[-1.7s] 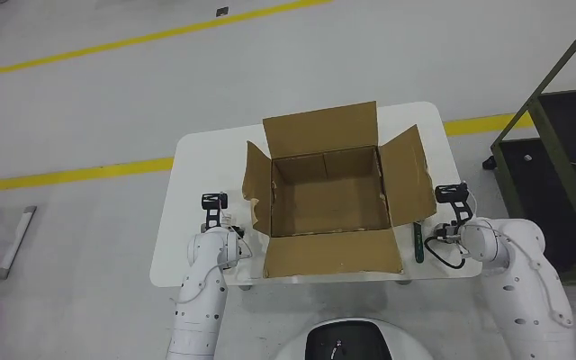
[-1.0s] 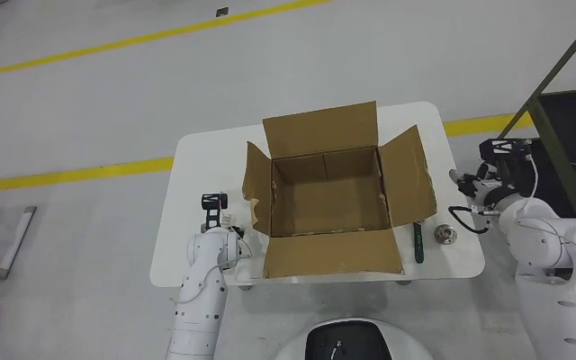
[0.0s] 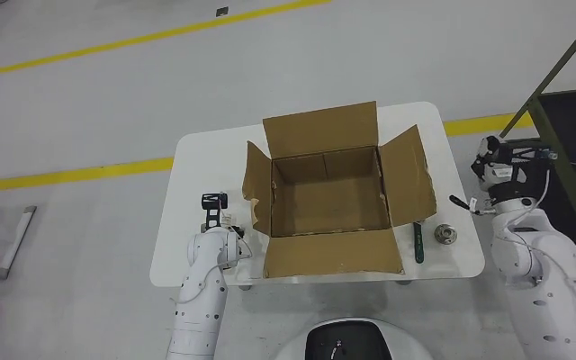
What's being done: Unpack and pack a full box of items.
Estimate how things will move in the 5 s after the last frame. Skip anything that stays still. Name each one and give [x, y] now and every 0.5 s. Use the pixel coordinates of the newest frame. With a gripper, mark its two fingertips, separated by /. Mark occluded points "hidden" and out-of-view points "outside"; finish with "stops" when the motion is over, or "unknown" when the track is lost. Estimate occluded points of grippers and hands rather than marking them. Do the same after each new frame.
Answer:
clear plastic bottle: [227, 242] [227, 242] [227, 242] [227, 242] [227, 242] [226, 240] [220, 237] [197, 205] [199, 172] stops
robot's left gripper: [201, 232]/[247, 230] [201, 232]/[247, 230] [194, 229]/[241, 227] [197, 239]/[244, 242] [199, 244]/[244, 244] [199, 244]/[241, 244] [207, 241]/[230, 240] [186, 208]/[212, 202] [189, 173]/[217, 169] stops
robot's right gripper: [486, 139]/[486, 139] [470, 140]/[471, 140] [470, 140]/[471, 140] [470, 140]/[471, 140] [470, 140]/[471, 140] [470, 140]/[471, 140] [470, 140]/[471, 140] [468, 141]/[469, 141] [454, 142]/[470, 140] [424, 156]/[453, 164] [407, 171]/[421, 176]

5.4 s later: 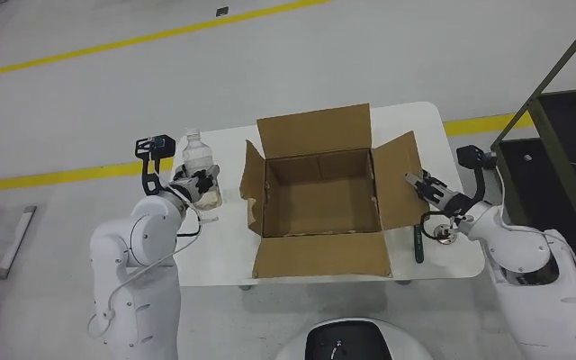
cardboard box: [324, 195] [316, 198] [308, 200] stops
clear plastic bottle: [201, 171] [228, 166] [255, 162] [273, 176] [279, 195] [284, 203] [283, 208] [282, 211] [279, 217] stops
robot's left gripper: [191, 172]/[218, 168] [214, 142]/[241, 139] [246, 160]/[273, 162] [265, 175]/[291, 178] [269, 196]/[294, 196] [268, 201]/[293, 201] [273, 209]/[297, 206] [272, 213]/[295, 209] [263, 214]/[304, 208] [265, 193]/[312, 195] [246, 178]/[296, 180]
robot's right gripper: [406, 176]/[407, 176] [384, 180]/[385, 180] [388, 180]/[388, 180] [390, 181]/[390, 181] [393, 180]/[394, 180] [394, 181]/[394, 181] [394, 183]/[394, 183] [394, 184]/[394, 184] [394, 186]/[394, 186] [391, 184]/[401, 186] [417, 175]/[469, 162]

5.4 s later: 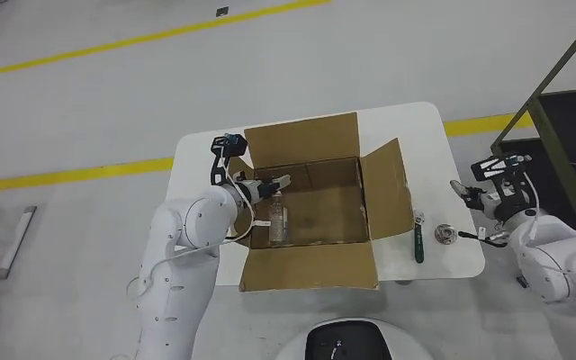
round metal flange: [445, 234] [445, 234] [445, 234] [445, 234] [445, 234] [445, 234] [445, 234] [445, 234] [445, 234] [445, 234] [440, 191]
robot's right gripper: [449, 185]/[509, 168] [471, 180]/[472, 180] [472, 211]/[472, 211] [457, 228]/[466, 226] [436, 237]/[490, 221] [432, 239]/[474, 226] [438, 237]/[462, 230] [438, 238]/[460, 231] [439, 239]/[459, 232] [443, 238]/[453, 234] [439, 194]/[448, 192]

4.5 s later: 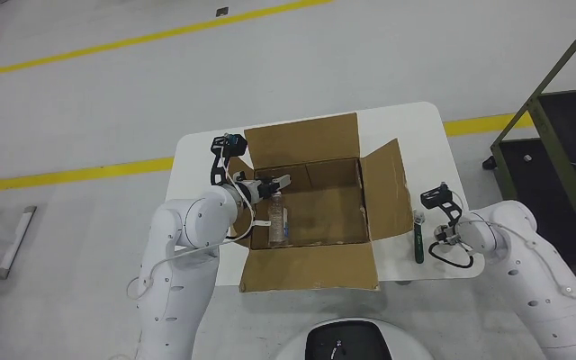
round metal flange: [445, 234] [440, 191] [407, 196] [352, 198] [339, 199] [325, 199] [309, 208] [305, 215] stops
robot's left gripper: [242, 181]/[292, 179] [242, 181]/[292, 179] [221, 175]/[272, 168] [173, 181]/[221, 162] [168, 184]/[216, 163] [159, 188]/[206, 164] [151, 191]/[197, 164] stops
robot's right gripper: [443, 238]/[453, 234] [439, 194]/[448, 192] [405, 199]/[410, 196] [350, 200]/[357, 196] [335, 199]/[342, 194] [323, 204]/[330, 198] [301, 210]/[308, 205] [296, 218]/[309, 209] [283, 197]/[294, 189] [346, 151]/[346, 151] [451, 186]/[452, 186]

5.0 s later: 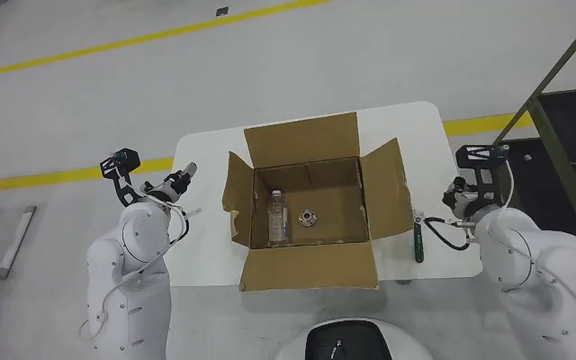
green-handled adjustable wrench: [419, 237] [419, 237] [419, 237] [419, 237] [419, 237] [419, 237] [419, 237] [419, 237] [419, 237] [419, 235] [429, 208]
robot's right gripper: [451, 186]/[452, 186] [435, 236]/[435, 236] [410, 235]/[459, 243] [403, 229]/[458, 236] [414, 232]/[440, 235] [410, 237]/[434, 240] [412, 239]/[432, 241] [411, 239]/[433, 242] [410, 240]/[431, 243] [419, 242]/[421, 242] [424, 217]/[426, 217]

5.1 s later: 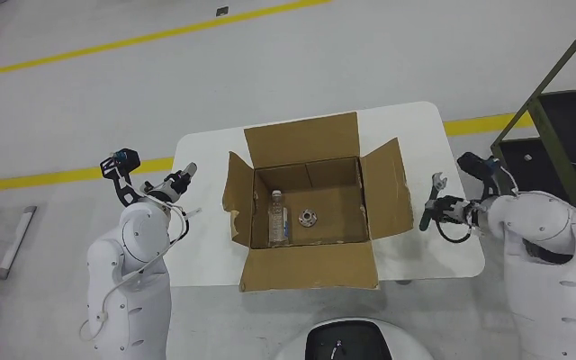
green-handled adjustable wrench: [432, 202] [449, 178] [382, 184] [339, 197] [333, 208] [332, 216] [332, 216] [332, 216] [332, 216] [332, 216] hidden
robot's right gripper: [428, 207]/[430, 208] [446, 182]/[445, 183] [382, 187]/[383, 188] [335, 204]/[337, 204] [327, 212]/[338, 211] [315, 202]/[326, 201] [341, 180]/[342, 180] [344, 169]/[344, 169] [466, 135]/[466, 135] [422, 168]/[423, 168] [348, 188]/[348, 188]

